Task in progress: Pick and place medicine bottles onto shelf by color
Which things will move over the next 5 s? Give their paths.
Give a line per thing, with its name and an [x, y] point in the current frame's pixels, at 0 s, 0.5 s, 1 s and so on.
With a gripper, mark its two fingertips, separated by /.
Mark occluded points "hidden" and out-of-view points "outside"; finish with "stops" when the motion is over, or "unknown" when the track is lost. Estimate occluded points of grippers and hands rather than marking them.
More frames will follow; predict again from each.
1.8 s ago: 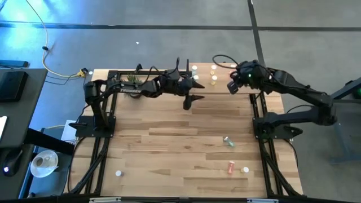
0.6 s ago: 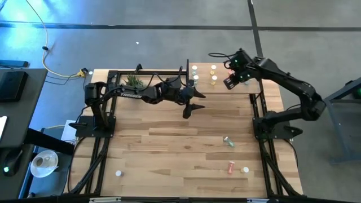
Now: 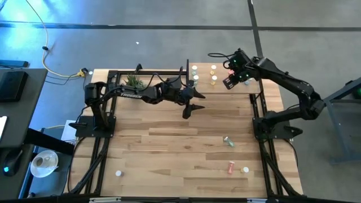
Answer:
robot's left gripper: [205, 99]/[204, 107] [204, 98]/[204, 107] [199, 97]/[199, 106] [181, 106]/[181, 116] [162, 124]/[162, 134] [145, 139]/[146, 149] [128, 154]/[131, 163] [118, 168]/[121, 178] [114, 172]/[117, 181] [116, 170]/[121, 178] [119, 172]/[124, 179]
robot's right gripper: [231, 80]/[234, 78] [231, 78]/[235, 75] [234, 80]/[239, 76] [230, 95]/[234, 91] [224, 103]/[227, 98] [220, 113]/[223, 108] [215, 121]/[218, 116] stops

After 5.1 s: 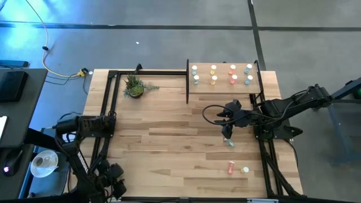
robot's left gripper: [119, 172]/[124, 179] [120, 171]/[125, 178] [121, 172]/[124, 176] [124, 173]/[126, 176] [140, 165]/[141, 168] [163, 151]/[163, 155] [180, 134]/[180, 138] [185, 117]/[185, 120] stops
robot's right gripper: [215, 121]/[217, 116] [215, 121]/[217, 116] [215, 121]/[217, 116] [214, 121]/[216, 116] [212, 133]/[212, 127] [212, 135]/[212, 128] [209, 127]/[209, 119] [202, 115]/[203, 107] [192, 119]/[192, 111] [184, 122]/[184, 114] [181, 122]/[181, 114]

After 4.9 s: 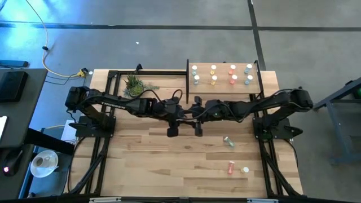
purple-grey bottle with white cap: [184, 118] [184, 118] [184, 118] [192, 110] [199, 102] [209, 95] [225, 92] [235, 90] [243, 88] [248, 88] [250, 88]
robot's left gripper: [186, 118]/[186, 122] [187, 118]/[187, 121] [188, 118]/[187, 121] [188, 116]/[188, 122] [187, 114]/[187, 122] [181, 108]/[181, 116] [176, 109]/[176, 116] stops
robot's right gripper: [181, 122]/[182, 114] [181, 121]/[181, 115] [181, 121]/[181, 116] [182, 119]/[182, 115] [191, 108]/[192, 104] [208, 94]/[210, 89] [222, 92]/[224, 88] [233, 88]/[236, 86] [243, 85]/[247, 84] [247, 85]/[251, 85] [249, 85]/[253, 85]

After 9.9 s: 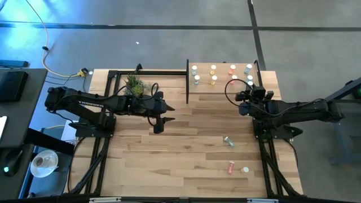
robot's right gripper: [247, 84]/[251, 84] [246, 84]/[252, 84] [248, 83]/[254, 83] [249, 80]/[255, 79] [236, 89]/[240, 86] [226, 114]/[228, 111] [226, 132]/[229, 129] [229, 144]/[231, 142] [227, 150]/[229, 147] [237, 150]/[241, 146] [244, 160]/[249, 156]

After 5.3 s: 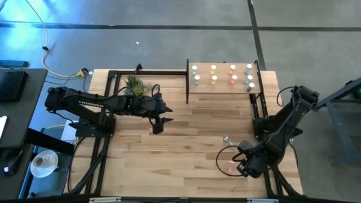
yellow bottle with white cap: hidden hidden hidden hidden hidden [208, 144] [197, 137] [191, 132] [190, 131] [190, 131] [195, 124]
robot's left gripper: [173, 112]/[173, 119] [173, 112]/[173, 119] [173, 112]/[173, 119] [173, 112]/[173, 119] [173, 113]/[173, 121] [176, 122]/[175, 129] [185, 126]/[184, 134] [190, 129]/[189, 136] [190, 129]/[189, 136] [190, 131]/[189, 134] [192, 129]/[191, 132]
robot's right gripper: [245, 165]/[250, 160] [244, 172]/[250, 166] [243, 172]/[248, 166] [244, 171]/[247, 168] [234, 164]/[236, 162] [212, 145]/[214, 142] [200, 138]/[201, 135] [195, 132]/[196, 128] [193, 132]/[194, 129] [193, 132]/[194, 128] [194, 124]/[196, 117]

